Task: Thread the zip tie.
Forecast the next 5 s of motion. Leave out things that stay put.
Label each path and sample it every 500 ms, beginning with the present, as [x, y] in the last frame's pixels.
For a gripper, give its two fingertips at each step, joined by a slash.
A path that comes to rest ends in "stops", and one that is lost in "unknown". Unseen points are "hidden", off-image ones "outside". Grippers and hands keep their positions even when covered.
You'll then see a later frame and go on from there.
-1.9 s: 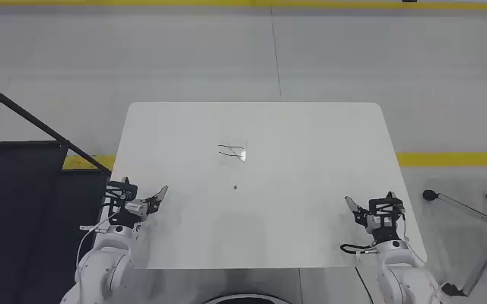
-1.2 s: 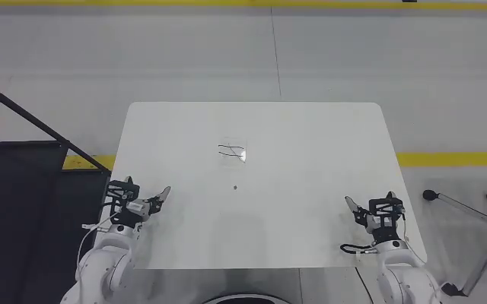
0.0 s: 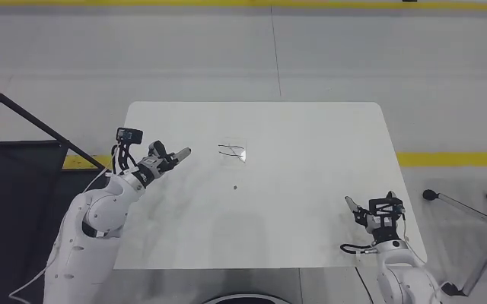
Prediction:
black zip tie: [231, 147] [231, 147] [231, 147] [231, 147] [231, 147] [231, 147] [231, 147] [230, 138] [234, 131] [243, 130] [245, 133]
robot's left gripper: [160, 146]/[191, 151] [187, 147]/[208, 139] [196, 144]/[212, 129] [200, 145]/[217, 129] [212, 144]/[223, 137] [215, 144]/[225, 137] [219, 143]/[224, 139] [221, 138]/[221, 138] [220, 122]/[220, 121] [229, 124]/[229, 124] [234, 127]/[234, 127]
robot's right gripper: [344, 198]/[392, 194] [344, 198]/[392, 194] [344, 198]/[392, 194] [344, 198]/[392, 194] [344, 198]/[392, 194] [344, 198]/[392, 194] [344, 198]/[392, 194] [344, 198]/[392, 194] [340, 187]/[388, 180] [325, 164]/[364, 160] [318, 166]/[351, 164]

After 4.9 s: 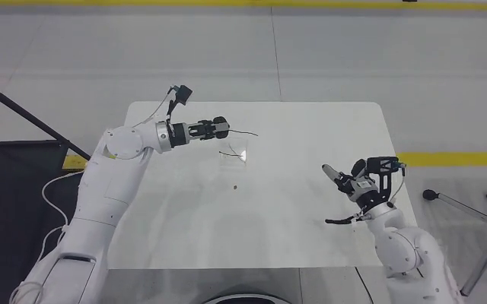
black zip tie: [243, 132] [255, 137] [267, 143] [276, 152] [279, 156] [281, 157] [284, 154] [290, 140] [295, 132] [297, 128] [293, 127]
robot's left gripper: [230, 125]/[230, 125] [249, 130]/[249, 130] [254, 135]/[255, 135] [265, 143]/[265, 143] [267, 147]/[267, 147] [269, 148]/[269, 148] [269, 145]/[269, 145] [261, 121]/[266, 124] [261, 122]/[267, 124] [275, 121]/[282, 124] [287, 121]/[291, 122]
robot's right gripper: [322, 167]/[359, 163] [310, 158]/[315, 166] [309, 158]/[307, 169] [302, 154]/[287, 170] [289, 153]/[282, 162] [286, 156]/[283, 160] [285, 157]/[285, 157] [298, 138]/[298, 138] [298, 136]/[298, 136] [302, 130]/[302, 130] [297, 130]/[297, 130]

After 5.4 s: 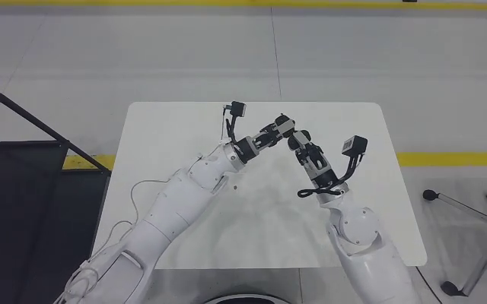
black zip tie: [291, 128] [291, 128] [293, 128] [291, 125] [288, 122] [272, 124] [251, 126] [224, 125] [196, 124] [174, 124] [159, 128]
robot's left gripper: [292, 121]/[294, 121] [294, 121]/[294, 121] [295, 121]/[296, 121] [295, 121]/[295, 121] [290, 116]/[291, 116] [275, 115]/[275, 115] [257, 120]/[257, 120] [224, 110]/[224, 110] [177, 119]/[177, 119] [170, 116]/[170, 116] [141, 126]/[141, 126]
robot's right gripper: [295, 130]/[295, 130] [296, 129]/[296, 129] [298, 128]/[298, 128] [297, 129]/[297, 129] [311, 125]/[305, 136] [317, 132]/[313, 144] [311, 136]/[310, 146] [267, 150]/[285, 142] [228, 161]/[257, 138] [205, 171]/[241, 143] [198, 157]/[236, 137]

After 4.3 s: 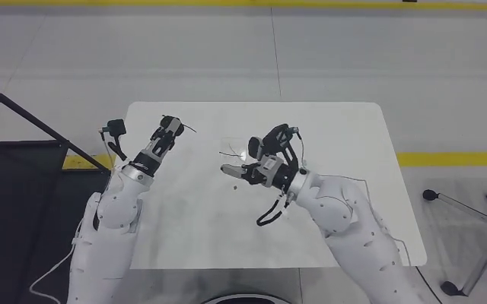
black zip tie: [180, 123] [165, 126] [150, 129] [144, 131] [144, 131] [144, 131] [144, 131] [144, 131] [168, 130] [198, 138] [218, 144]
black zip tie: [231, 155] hidden hidden hidden hidden hidden hidden hidden hidden [237, 144] [238, 149]
robot's left gripper: [178, 118]/[178, 118] [146, 123]/[146, 123] [141, 126]/[141, 126] [141, 126]/[141, 126] [141, 126]/[141, 126] [141, 126]/[141, 126] [141, 126]/[141, 126] [141, 126]/[141, 126] [165, 125]/[165, 125] [192, 127]/[192, 127] [225, 140]/[226, 140]
robot's right gripper: [222, 170]/[251, 142] [198, 162]/[236, 138] [204, 153]/[233, 139] [211, 154]/[228, 146] [214, 153]/[222, 149] [218, 147]/[218, 147] [216, 148]/[220, 146] [218, 138]/[218, 138] [202, 115]/[203, 115] [232, 130]/[233, 130] [240, 146]/[240, 146]

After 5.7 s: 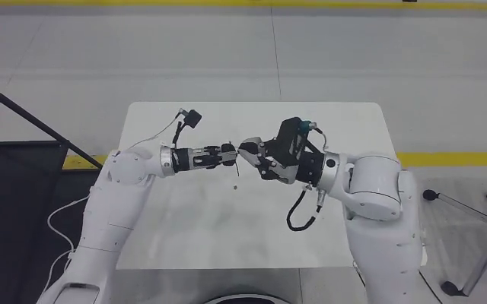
black zip tie: [235, 158] [243, 163] stops
black zip tie: [235, 152] [241, 152] [246, 151] [248, 150] [247, 149] [246, 149] [246, 148] [247, 145] [249, 141] [250, 137] [250, 134]
robot's left gripper: [238, 153]/[238, 153] [249, 160]/[249, 160] stops
robot's right gripper: [237, 150]/[238, 150] [243, 149]/[243, 149] [250, 147]/[250, 146] [252, 147]/[252, 146] [249, 144]/[249, 143] [249, 144]/[249, 143] [250, 144]/[250, 143] [250, 144]/[250, 143] [250, 138]/[251, 137] [252, 127]/[253, 126] [256, 120]/[256, 119]

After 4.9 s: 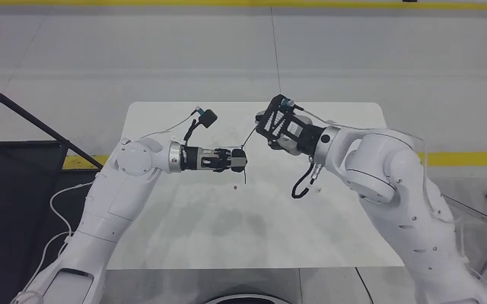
black zip tie: [244, 164] [244, 164] [244, 164] [244, 164] [246, 166] [246, 168] [245, 167] [244, 165] [243, 162] [241, 154] [239, 147]
black zip tie: [251, 133] [248, 136] [244, 145] [242, 157] [242, 157] [246, 150] hidden hidden hidden hidden hidden
robot's left gripper: [248, 161]/[248, 161] [248, 161]/[248, 161] [248, 161]/[248, 161] [248, 161]/[248, 161] [249, 161]/[249, 161] [250, 165]/[250, 165] [250, 165]/[250, 166] [249, 159]/[249, 159] [248, 157]/[248, 157] [248, 158]/[248, 158] [245, 148]/[245, 148]
robot's right gripper: [255, 121]/[256, 121] [251, 128]/[251, 128] [247, 145]/[248, 144] [241, 161]/[241, 160] [241, 161]/[242, 161] [249, 140]/[249, 139] [251, 131]/[252, 130] [242, 150]/[242, 150] [239, 163]/[240, 162] [245, 150]/[245, 150] [241, 160]/[257, 130]

